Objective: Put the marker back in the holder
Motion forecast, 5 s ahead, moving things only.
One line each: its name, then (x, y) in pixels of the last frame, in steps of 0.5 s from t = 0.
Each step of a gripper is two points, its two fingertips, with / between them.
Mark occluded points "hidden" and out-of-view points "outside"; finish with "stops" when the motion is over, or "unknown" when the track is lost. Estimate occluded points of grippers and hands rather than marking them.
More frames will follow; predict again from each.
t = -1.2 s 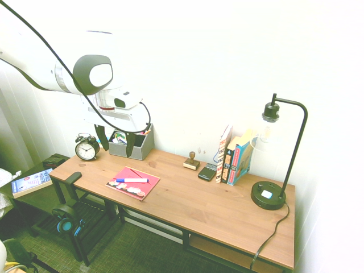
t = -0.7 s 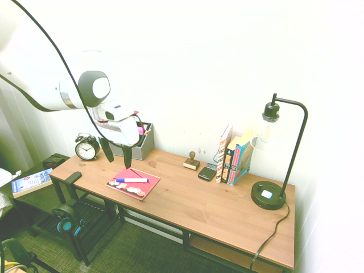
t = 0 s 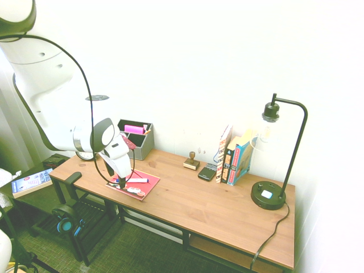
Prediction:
white marker with blue cap: (132, 180) (132, 180) (132, 180) (131, 177) (128, 167) (121, 149) (120, 142) (124, 140) (129, 136) (128, 138) (125, 139)
gripper: (122, 185)/(113, 173) (126, 183)/(118, 172) (127, 181)/(119, 170) (126, 179)/(121, 173) (124, 176)/(122, 174) (106, 132)/(106, 131) (112, 142)/(112, 141) (119, 140)/(118, 139) (121, 134)/(121, 133) (121, 135)/(121, 133) (119, 136)/(119, 134)

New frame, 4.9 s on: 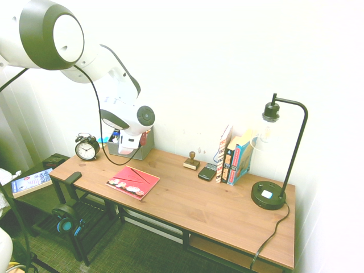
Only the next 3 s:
white marker with blue cap: (125, 139) (123, 140) (123, 140) hidden hidden hidden (134, 144)
gripper: (119, 136)/(119, 134) (116, 136)/(116, 134) (116, 136)/(116, 135) (115, 137)/(115, 131) (100, 127)/(94, 114) (113, 134)/(96, 126) (126, 133)/(105, 133)

